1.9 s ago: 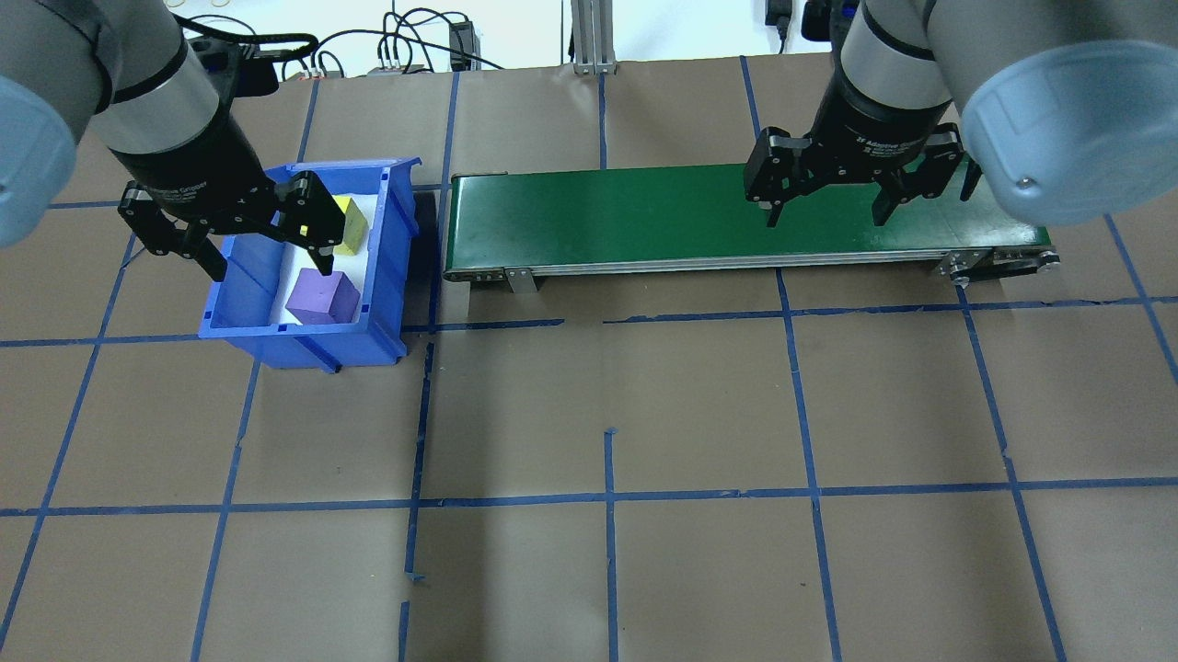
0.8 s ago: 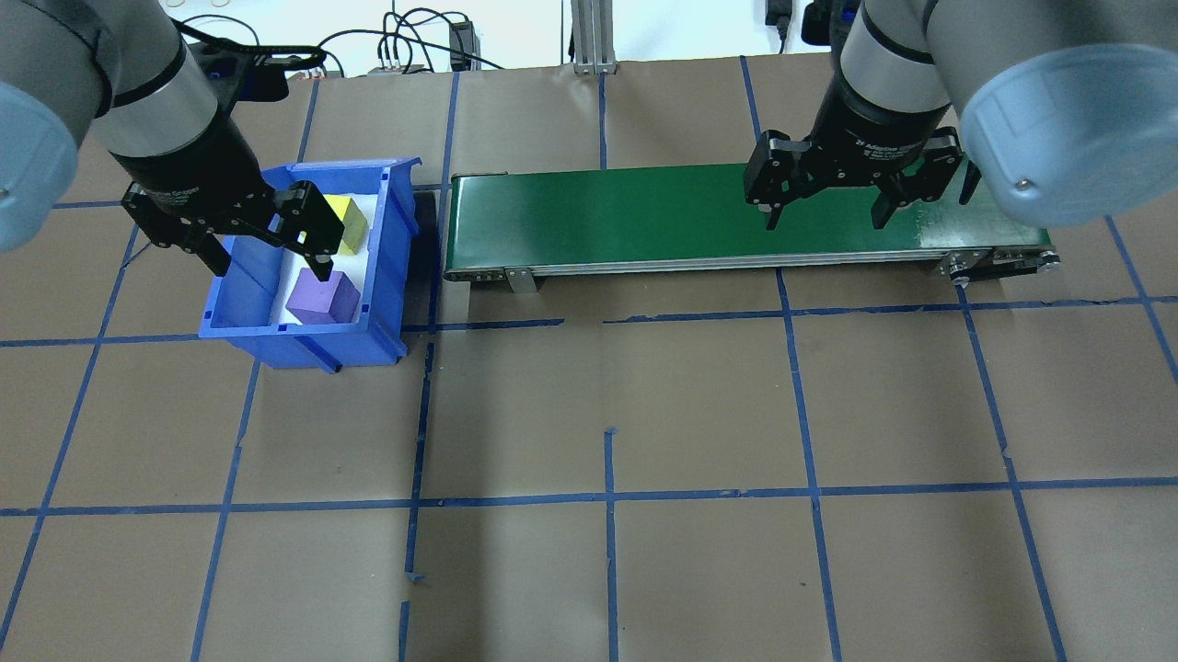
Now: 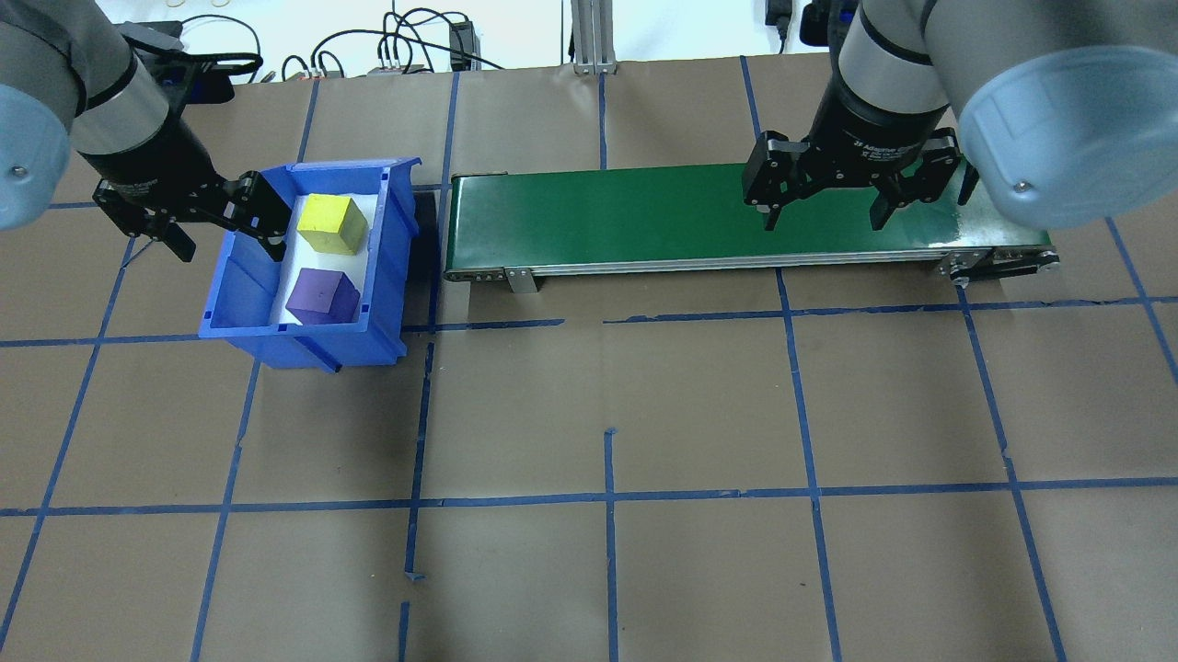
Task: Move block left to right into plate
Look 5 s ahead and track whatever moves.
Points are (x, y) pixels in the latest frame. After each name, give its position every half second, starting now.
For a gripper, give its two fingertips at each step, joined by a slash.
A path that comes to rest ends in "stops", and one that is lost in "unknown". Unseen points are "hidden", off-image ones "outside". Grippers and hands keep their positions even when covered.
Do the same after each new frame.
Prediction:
purple cube: (322, 298) (322, 298) (322, 298) (322, 298) (315, 279) (284, 180) (394, 176) (475, 190) (510, 207) (519, 208) (547, 205)
robot's left gripper: (194, 255)/(279, 255) (239, 261)/(312, 260) (270, 286)/(337, 285) (310, 324)/(346, 325) (313, 300)/(333, 301) (289, 210)/(312, 213) (384, 188)/(407, 188) (491, 220)/(512, 221) (480, 220)/(544, 224) (451, 201)/(518, 204) (344, 168)/(415, 171)

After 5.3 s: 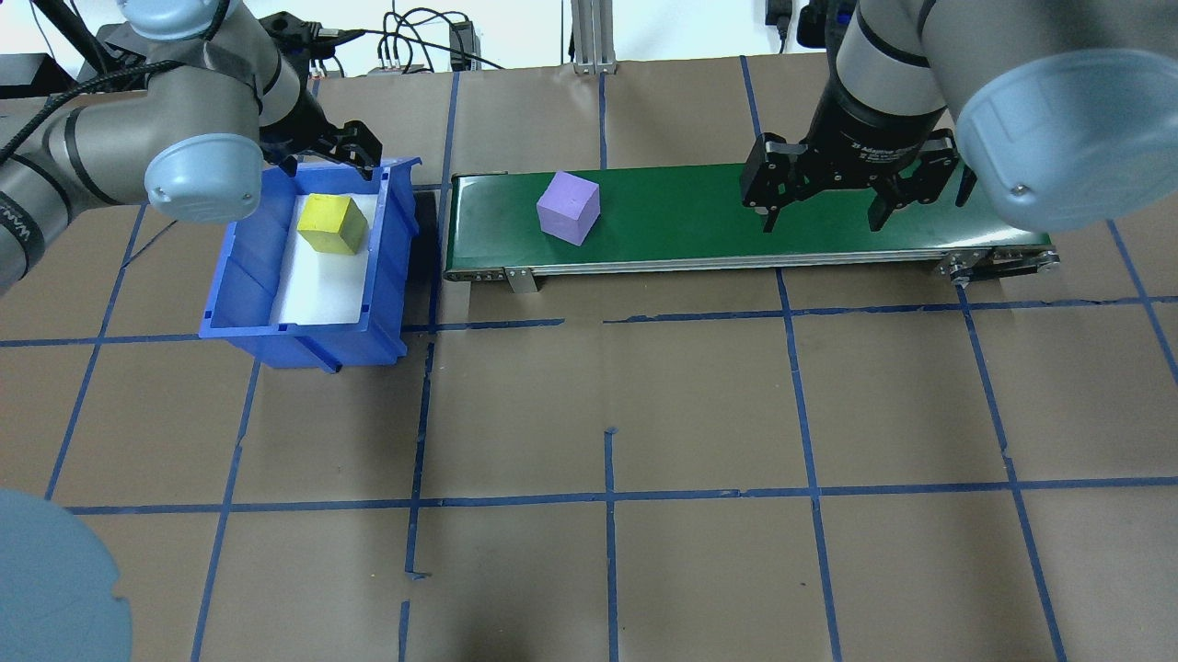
purple cube: (569, 208) (591, 207) (614, 205) (639, 204) (661, 203) (685, 202) (708, 201) (733, 199) (760, 199) (786, 198) (810, 197)
yellow cube: (333, 224) (333, 224) (332, 224) (325, 215) (326, 184) (390, 157) (491, 193) (515, 203) (534, 207) (560, 205) (583, 204)
robot's left gripper: (300, 171)/(370, 175) (279, 195)/(346, 198) (293, 218)/(354, 221) (327, 229)/(344, 230) (309, 181)/(329, 183) (395, 149)/(416, 151) (490, 191)/(518, 196) (475, 200)/(538, 209) (413, 172)/(485, 180) (255, 221)/(344, 219) (224, 277)/(319, 272)
robot's right gripper: (769, 224)/(868, 224) (768, 225)/(867, 225) (769, 225)/(869, 225) (769, 227)/(869, 226) (769, 229)/(869, 228) (768, 229)/(867, 228) (769, 229)/(868, 228) (768, 229)/(867, 228) (774, 226)/(873, 225) (883, 191)/(979, 198) (944, 183)/(1028, 199)

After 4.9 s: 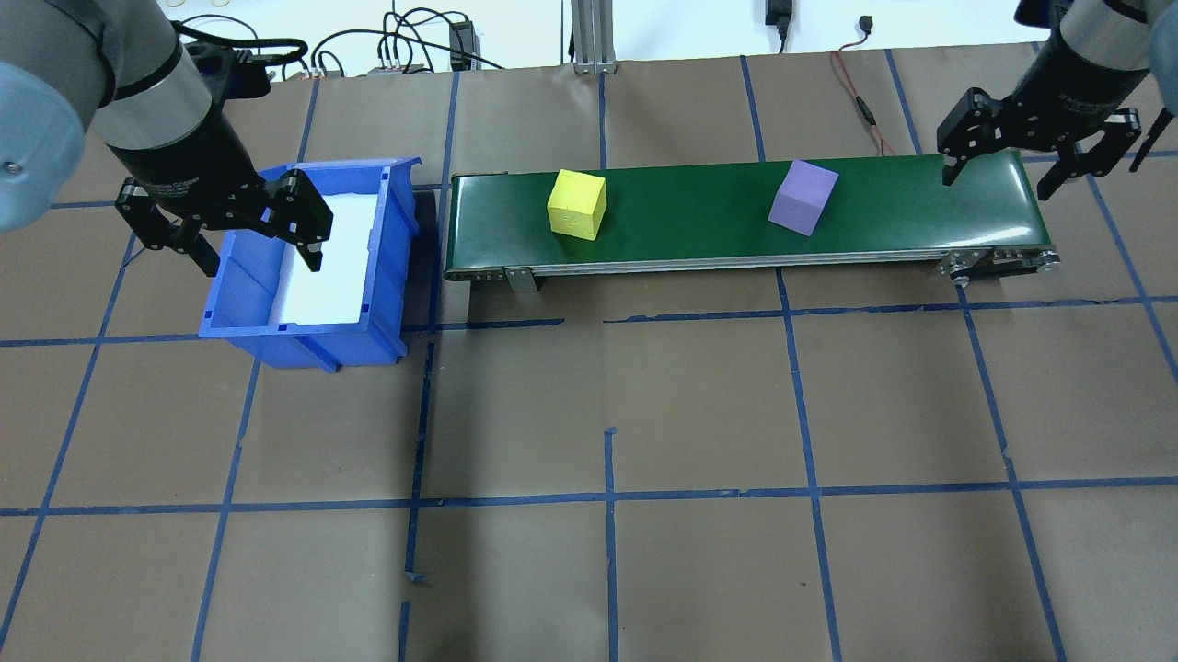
purple cube: (803, 197) (829, 197) (850, 195) (873, 195) (890, 196) (904, 197) (974, 205) (1051, 213) hidden hidden hidden
yellow cube: (576, 204) (601, 204) (623, 202) (645, 201) (671, 200) (701, 199) (723, 198) (744, 196) (768, 195) (800, 195) (825, 193)
robot's left gripper: (219, 269)/(315, 265) (233, 282)/(327, 275) (235, 285)/(329, 277) (238, 286)/(331, 278) (237, 286)/(330, 278) (238, 286)/(331, 278) (239, 289)/(332, 282) (237, 287)/(330, 280) (238, 287)/(331, 281) (233, 289)/(328, 282) (222, 286)/(321, 274)
robot's right gripper: (945, 181)/(1035, 195) (906, 180)/(977, 197) (876, 178)/(939, 199) (866, 174)/(925, 196) (858, 180)/(906, 197) (869, 202)/(897, 211) (934, 204)/(965, 208) (1121, 254)/(1152, 252) outside outside outside

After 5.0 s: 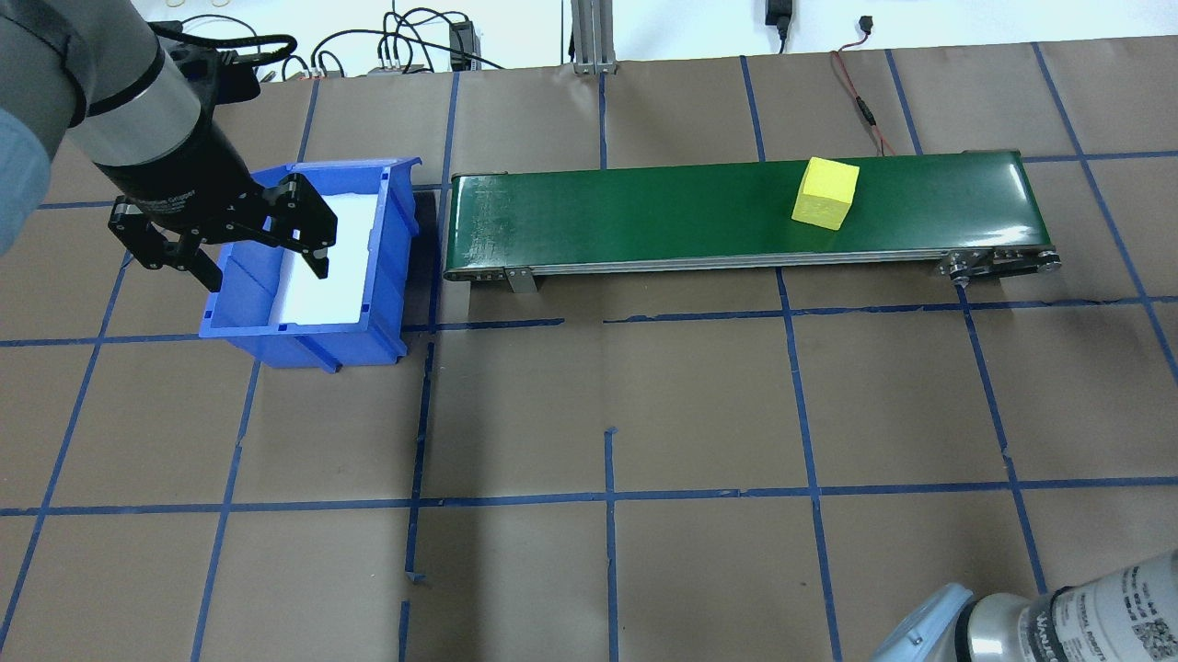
yellow cube: (825, 193) (845, 192) (867, 191) (895, 191) (910, 193) (922, 193) (969, 186) hidden hidden hidden hidden
robot's left gripper: (222, 287)/(321, 274) (207, 285)/(309, 266) (235, 281)/(335, 271) (244, 272)/(340, 274) stops
robot's right gripper: outside (1114, 250)/outside (956, 176)/(1023, 185) (892, 162)/(956, 176) (875, 187)/(921, 199) (897, 205)/(923, 210) (993, 210)/(1024, 210) outside outside outside outside

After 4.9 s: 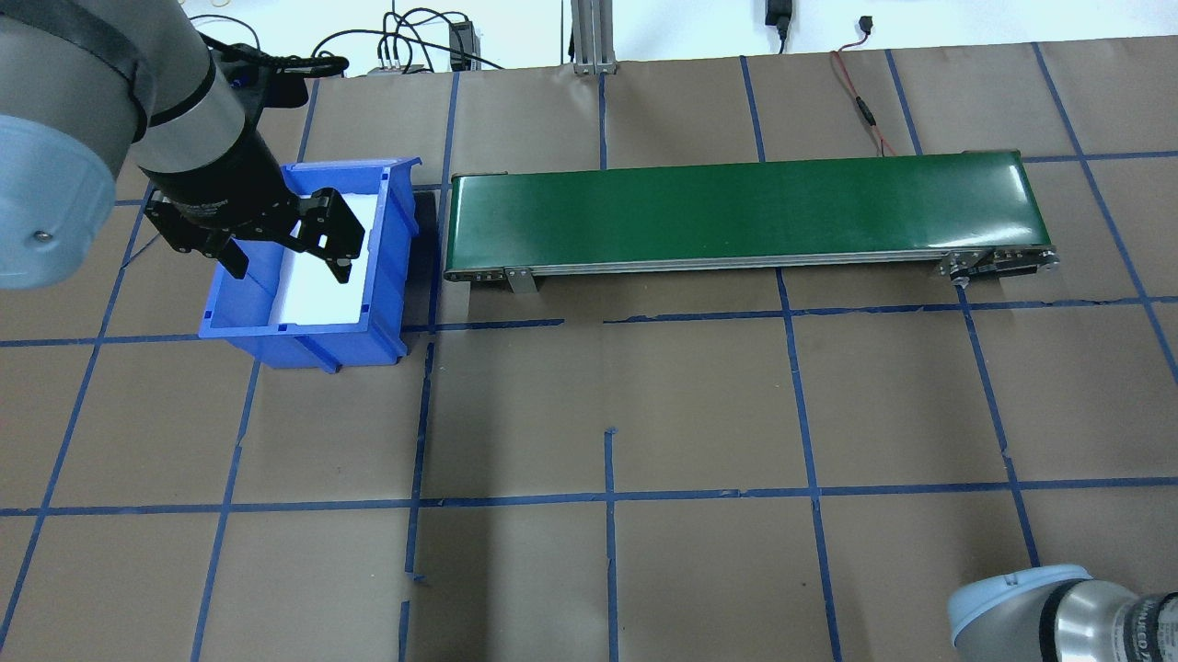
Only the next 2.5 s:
robot's right gripper: outside outside outside outside (1028, 235)/(1123, 224) (860, 208)/(963, 194)

